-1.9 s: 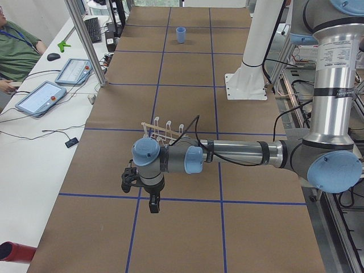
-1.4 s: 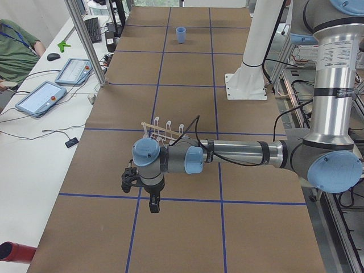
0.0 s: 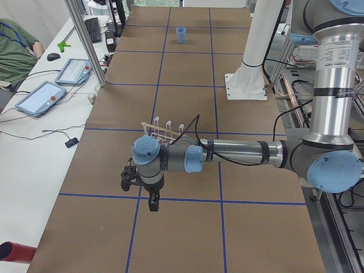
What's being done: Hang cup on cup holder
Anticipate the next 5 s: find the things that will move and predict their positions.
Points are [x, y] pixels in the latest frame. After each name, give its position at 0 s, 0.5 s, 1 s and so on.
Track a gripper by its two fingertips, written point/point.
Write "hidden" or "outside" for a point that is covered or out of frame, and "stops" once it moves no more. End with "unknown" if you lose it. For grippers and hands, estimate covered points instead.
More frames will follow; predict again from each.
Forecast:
robot's left gripper: [156, 208]/[158, 187] [155, 205]/[158, 184] [155, 204]/[157, 183] [152, 201]/[155, 180] [148, 196]/[152, 176] stops
robot's right gripper: [184, 3]/outside [184, 3]/outside [183, 2]/outside [181, 2]/outside [180, 3]/outside [176, 8]/[175, 4] [174, 16]/[173, 12] [177, 23]/[175, 19] [179, 28]/[178, 24] [180, 31]/[179, 27] [182, 32]/[181, 28]

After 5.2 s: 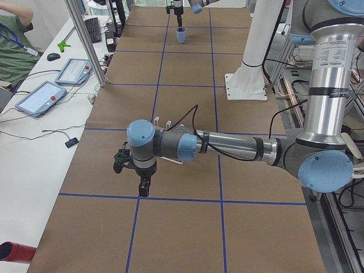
light blue cup: [181, 35] [181, 35] [178, 32] [175, 28] [174, 23] [176, 18] [181, 15] [187, 12] [192, 10] [197, 8] [199, 7]
robot's left gripper: [146, 194]/[151, 174] [146, 193]/[150, 174] [145, 192]/[149, 172] [136, 178]/[141, 158] [126, 150]/[130, 131] [132, 107]/[133, 90] [144, 80]/[145, 63] [165, 57]/[164, 40] [179, 38]/[176, 20] [186, 30]/[182, 14] [192, 28]/[188, 12]
robot's right gripper: [182, 32]/[181, 29] [183, 33]/[182, 32] [183, 31]/[183, 31] [179, 27]/[179, 27] [176, 22]/[176, 22] [177, 18]/[177, 18] [180, 15]/[180, 15] [187, 14]/[187, 14] [194, 15]/[194, 15] [198, 14]/[197, 14] [199, 12]/[199, 12]

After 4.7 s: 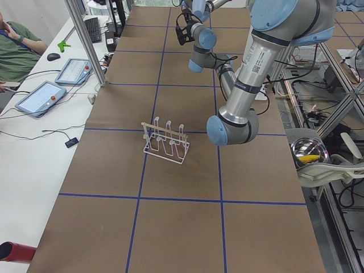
light blue cup: [198, 7] [200, 7] [201, 6] [201, 7] [200, 7] [200, 8] [198, 9] [195, 10] [192, 11] hidden [157, 48]
robot's left gripper: [188, 30]/[184, 14] [193, 27]/[189, 11] [198, 24]/[194, 8] [200, 22]/[196, 6] [201, 19]/[196, 4] [202, 19]/[198, 5] [202, 16]/[199, 4] [203, 15]/[200, 3] [193, 18]/[191, 5] [176, 33]/[175, 21] [162, 45]/[161, 34]
robot's right gripper: [199, 13]/[199, 13] [200, 12]/[200, 13] [201, 13]/[201, 14] [200, 14]/[200, 15] [200, 14]/[200, 15] [200, 14]/[200, 15] [200, 12]/[198, 17] [199, 6]/[196, 21] [184, 7]/[181, 18] [163, 11]/[162, 14] [161, 10]/[160, 7]

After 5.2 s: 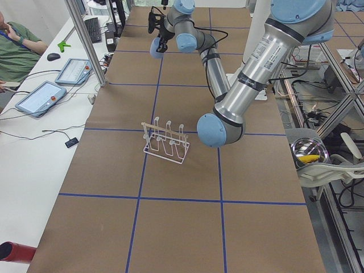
light blue cup: [157, 48] [158, 63] [159, 77] [156, 88] [153, 99] [152, 107] [153, 111] [154, 114] [156, 118] [158, 122] [159, 125]
robot's left gripper: [158, 51]/[158, 40] [158, 67]/[160, 58] [155, 84]/[158, 77] [147, 99]/[151, 92] [144, 104]/[148, 97] [149, 107]/[153, 99] [151, 110]/[155, 103] [151, 114]/[155, 106] [150, 118]/[155, 109] [151, 120]/[156, 108] [143, 138]/[149, 124]
robot's right gripper: [166, 11]/[164, 6] [173, 10]/[172, 5] [175, 11]/[174, 5] [176, 11]/[175, 6] [176, 11]/[175, 6] [176, 11]/[175, 6] [176, 11]/[175, 6] [176, 11]/[175, 6] [176, 11]/[175, 6] [177, 10]/[176, 5] [179, 9]/[178, 4]

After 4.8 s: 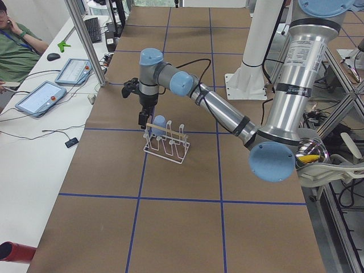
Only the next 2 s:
robot's left gripper: [144, 127]/[151, 115] [143, 161]/[148, 145] [149, 192]/[153, 173] [151, 196]/[155, 176] [152, 194]/[155, 174]

